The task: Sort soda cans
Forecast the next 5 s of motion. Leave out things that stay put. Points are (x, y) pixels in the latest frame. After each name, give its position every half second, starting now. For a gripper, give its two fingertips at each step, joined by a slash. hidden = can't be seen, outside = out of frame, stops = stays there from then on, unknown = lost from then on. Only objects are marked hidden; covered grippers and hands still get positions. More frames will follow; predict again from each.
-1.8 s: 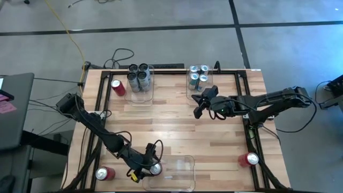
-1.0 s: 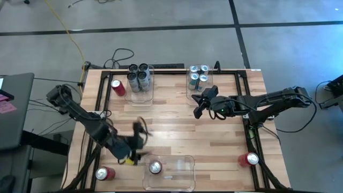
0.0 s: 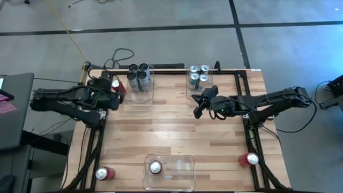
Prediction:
red soda can: (118, 88) hidden hidden (118, 88) (119, 88) (120, 88) (117, 91) (117, 97) (119, 105) (130, 113) (143, 124)
robot's left gripper: (108, 81)/(121, 87) (110, 80)/(122, 86) (111, 81)/(122, 87) (113, 80)/(123, 85) (113, 78)/(124, 82) (112, 82)/(124, 86) (113, 83)/(122, 86) (108, 88)/(117, 92) (112, 98)/(119, 103) (125, 104)/(129, 112) (143, 114)/(143, 124)

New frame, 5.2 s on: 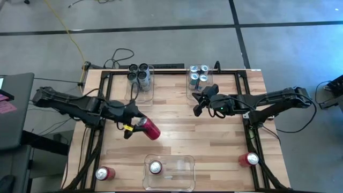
red soda can: (149, 128) (160, 130) (160, 131) (161, 131) (163, 135) (165, 145) (168, 157) (169, 164) stops
robot's left gripper: (147, 118)/(147, 128) (157, 120)/(157, 131) (157, 120)/(157, 132) (158, 121)/(157, 133) (160, 124)/(158, 136) (169, 142)/(165, 155) (176, 154)/(171, 166) (174, 153)/(170, 165) (172, 154)/(168, 166) (172, 156)/(167, 169) (173, 153)/(167, 168)
robot's right gripper: (192, 95)/(192, 94) (193, 93)/(194, 92) (186, 81)/(187, 80) (186, 79)/(187, 79) (193, 95)/(194, 94) (199, 104)/(200, 103) (199, 106)/(200, 105) (199, 101)/(200, 100) stops

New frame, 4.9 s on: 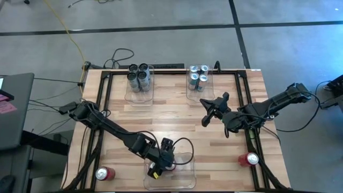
red soda can: (248, 160) (248, 160) (248, 160) (248, 160) (248, 160) (248, 160) (247, 160) (238, 162) (222, 165) (204, 168) (187, 171)
robot's left gripper: (173, 155)/(167, 169) (166, 143)/(161, 160) (145, 133)/(144, 150) (147, 129)/(148, 145) (146, 127)/(147, 143) (146, 127)/(148, 143) (145, 129)/(147, 144) (145, 129)/(147, 144) (145, 128)/(147, 144) (145, 128)/(147, 144) (145, 126)/(147, 141)
robot's right gripper: (200, 101)/(201, 100) (197, 109)/(198, 108) (227, 124)/(228, 123) (254, 146)/(255, 145) (254, 157)/(263, 150) (249, 163)/(260, 154) (245, 167)/(255, 157) (239, 168)/(247, 160) (221, 165)/(227, 156) (209, 165)/(213, 155) (189, 177)/(192, 164)

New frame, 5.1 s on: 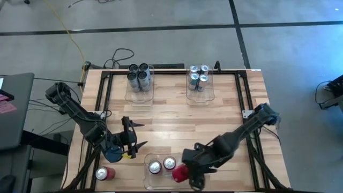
robot's left gripper: (145, 126)/(147, 141) (143, 128)/(145, 144) (143, 129)/(145, 145) (143, 129)/(145, 145) (143, 129)/(145, 145) (143, 129)/(145, 145) (143, 129)/(145, 145) (143, 129)/(145, 145) (141, 133)/(143, 149) (138, 130)/(141, 144) (123, 156)/(120, 167)
robot's right gripper: (189, 179)/(191, 166) (184, 183)/(187, 170) (180, 177)/(187, 166) (185, 176)/(191, 164) (186, 169)/(192, 158) (185, 171)/(190, 159) (186, 165)/(193, 153) (186, 166)/(194, 152) (186, 166)/(192, 151) (187, 160)/(190, 152) (182, 147)/(183, 145)

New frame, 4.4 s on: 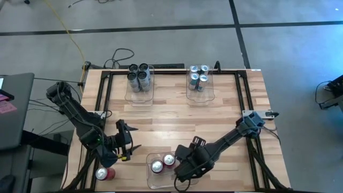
red soda can: (106, 174) (106, 174) (106, 174) (106, 174) (106, 174) hidden (117, 170) (118, 169) (120, 169) (123, 168) (123, 167)
robot's left gripper: (138, 130)/(141, 145) (130, 150)/(128, 160) (108, 169)/(107, 181) (92, 163)/(96, 174) (96, 164)/(105, 170) (100, 174)/(109, 180) (108, 167)/(116, 174) (111, 165)/(118, 173) (113, 163)/(120, 171) (118, 164)/(124, 172) (117, 163)/(124, 171)
robot's right gripper: (186, 161)/(190, 151) (182, 150)/(183, 149) (181, 144)/(182, 141) (182, 143)/(184, 141) (187, 142)/(188, 140) stops

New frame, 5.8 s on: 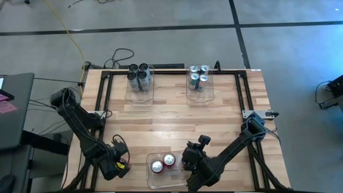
red soda can: (122, 165) hidden (134, 162) (148, 172) hidden hidden hidden hidden hidden hidden hidden
robot's left gripper: (119, 161)/(125, 168) (116, 156)/(122, 164) (130, 155)/(134, 165) (144, 165)/(145, 177) (155, 171)/(153, 185) (157, 169)/(155, 182) (158, 170)/(155, 183) (158, 170)/(155, 183) (162, 172)/(158, 185) (160, 169)/(155, 181) (160, 169)/(154, 185)
robot's right gripper: (188, 143)/(189, 141) (189, 143)/(190, 140) (193, 148)/(194, 146) (198, 148)/(199, 145) (199, 149)/(200, 147) (199, 151)/(200, 148) (199, 152)/(201, 149) (199, 152)/(200, 150) (199, 153)/(200, 150) (199, 154)/(200, 151) (197, 151)/(199, 147)

